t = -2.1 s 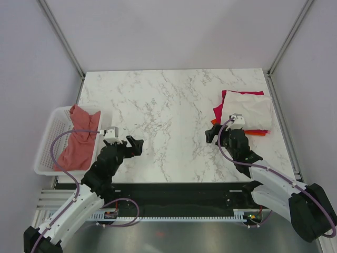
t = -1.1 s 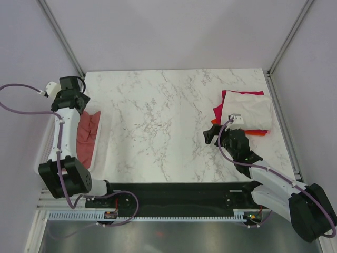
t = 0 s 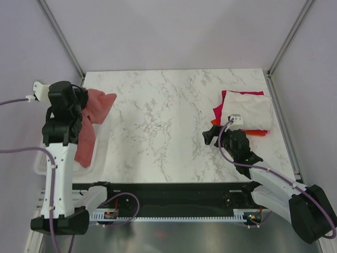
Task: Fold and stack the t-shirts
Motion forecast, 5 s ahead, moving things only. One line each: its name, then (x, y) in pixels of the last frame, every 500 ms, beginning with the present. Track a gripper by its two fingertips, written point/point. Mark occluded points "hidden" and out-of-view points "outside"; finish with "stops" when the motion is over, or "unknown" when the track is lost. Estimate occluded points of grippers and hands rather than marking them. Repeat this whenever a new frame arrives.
salmon red t-shirt: (88, 122) (160, 64) (169, 127) (169, 129) (169, 129) (171, 129) (178, 128) (189, 126) (197, 124) stops
stack of folded white, crimson and orange shirts: (244, 112) (244, 112) (244, 112) (244, 112) (244, 112) (244, 112) (244, 112) (252, 112) (263, 111) stops
robot's left gripper: (83, 89)/(83, 89) (148, 23)/(148, 23) (132, 133)/(139, 122) (137, 130)/(150, 122) (146, 133)/(160, 132) (147, 135)/(161, 136) (149, 136)/(162, 138) (151, 138)/(164, 140) (158, 139)/(173, 144) (180, 135)/(195, 144) (175, 134)/(175, 134)
robot's right gripper: (203, 133)/(218, 133) (204, 132)/(218, 132) (208, 130)/(222, 130) (201, 127)/(211, 128) (197, 117)/(204, 119) (202, 116)/(202, 116) (215, 117)/(215, 117) (225, 118)/(225, 118) (229, 116)/(229, 116) (226, 112)/(226, 112) (231, 108)/(231, 108)

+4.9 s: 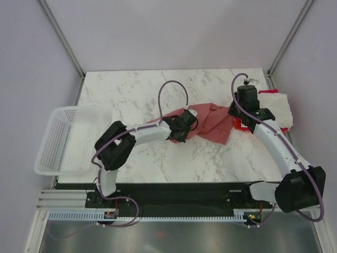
salmon red t-shirt: (199, 122) (190, 133) (192, 122) (199, 120) (203, 124) (203, 124) (199, 121) (194, 121) (187, 130) stops
robot's left gripper: (180, 138)/(180, 138) (163, 123)/(163, 123) (137, 116)/(137, 116) (126, 104)/(138, 96) (151, 129)/(164, 128) (159, 130)/(166, 129) (147, 108)/(147, 108) (131, 122)/(139, 119) (149, 132)/(152, 132) (147, 142)/(154, 141) (145, 137)/(150, 135)
robot's right gripper: (231, 109)/(231, 109) (241, 90)/(241, 90) (261, 82)/(261, 82) (259, 82)/(259, 82) (251, 93)/(251, 93) (251, 95)/(251, 95) (246, 93)/(246, 93) (266, 105)/(266, 105) (256, 116)/(256, 116) stops

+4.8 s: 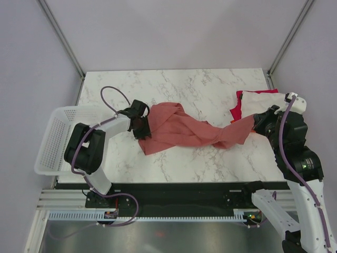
salmon red t-shirt: (187, 129) (187, 129) (187, 129) (187, 120) (185, 99) (176, 122) (176, 111) (180, 66) (184, 79) (186, 102) (186, 110)
robot's left gripper: (145, 138)/(151, 137) (147, 134)/(152, 132) (150, 131)/(150, 131) (126, 97)/(126, 97) (101, 61)/(101, 61) (66, 61)/(66, 61) (114, 60)/(114, 60) (92, 6)/(92, 6) (121, 75)/(121, 75) (123, 111)/(123, 111) (119, 132)/(119, 132)
robot's right gripper: (255, 115)/(255, 115) (254, 115)/(254, 115) (252, 115)/(252, 115) (241, 95)/(241, 95) (274, 54)/(274, 54) outside (241, 42)/(241, 42) outside (245, 71)/(245, 71) (245, 109)/(245, 109) (243, 124)/(243, 124)

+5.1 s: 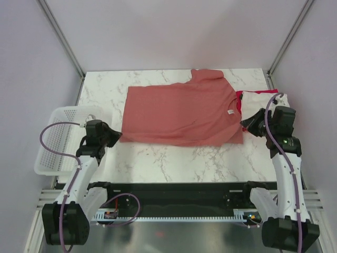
salmon red t-shirt: (185, 111) (184, 109) (184, 107) (184, 106) (183, 105) (183, 105) (183, 105) (183, 105) (183, 105) (182, 105) (179, 105)
robot's left gripper: (120, 133)/(120, 133) (121, 128)/(121, 128) (121, 126)/(121, 126) (124, 123)/(124, 123) (124, 122)/(124, 122) (125, 118)/(125, 118) (122, 118)/(129, 109) (123, 135)/(129, 127) (126, 140)/(131, 132) (128, 132)/(128, 132) (119, 128)/(119, 128)
robot's right gripper: (241, 122)/(241, 122) (238, 104)/(238, 104) (231, 90)/(231, 90) (232, 87)/(232, 87) (232, 82)/(232, 82) (231, 80)/(231, 80) (222, 81)/(231, 86) (227, 110)/(235, 116) (230, 122)/(238, 127) (233, 120)/(240, 126) (229, 124)/(237, 130)

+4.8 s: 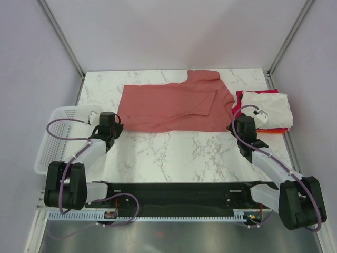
salmon red t-shirt: (179, 104) (178, 105) (177, 105) (179, 103) (181, 93) (182, 107) (180, 94) (175, 75) (174, 100) (178, 115) (179, 118)
robot's left gripper: (120, 126)/(120, 126) (118, 129)/(118, 129) (118, 129)/(118, 129) (118, 124)/(118, 124) (97, 86)/(97, 86) (76, 73)/(76, 73) (102, 55)/(102, 55) (103, 56)/(103, 56) (120, 118)/(120, 118) (120, 135)/(120, 135) (118, 144)/(126, 135)
robot's right gripper: (231, 123)/(239, 129) (226, 127)/(233, 133) (231, 129)/(231, 129) (235, 120)/(235, 120) (250, 76)/(250, 76) (292, 56)/(292, 56) (255, 48)/(255, 48) (246, 50)/(246, 50) (229, 117)/(229, 117) (238, 136)/(238, 136) (236, 136)/(243, 141)

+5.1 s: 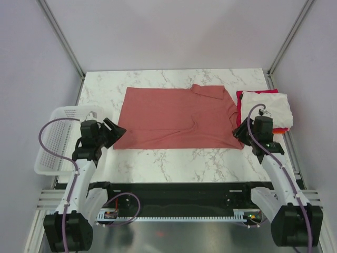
robot's left gripper: (117, 137)/(125, 130) (134, 121)/(143, 116) (133, 106)/(142, 100) (131, 97)/(139, 90) (125, 91)/(132, 84) (125, 93)/(132, 86) (123, 91)/(130, 85) (127, 89)/(130, 85) (130, 88)/(130, 88) (126, 91)/(132, 86) (126, 91)/(132, 85)
robot's right gripper: (232, 131)/(238, 135) (219, 114)/(225, 116) (217, 95)/(224, 97) (220, 94)/(224, 96) (220, 94)/(223, 95) (222, 95)/(222, 95) (222, 91)/(222, 91) (221, 90)/(221, 90) (222, 89)/(222, 89) stops

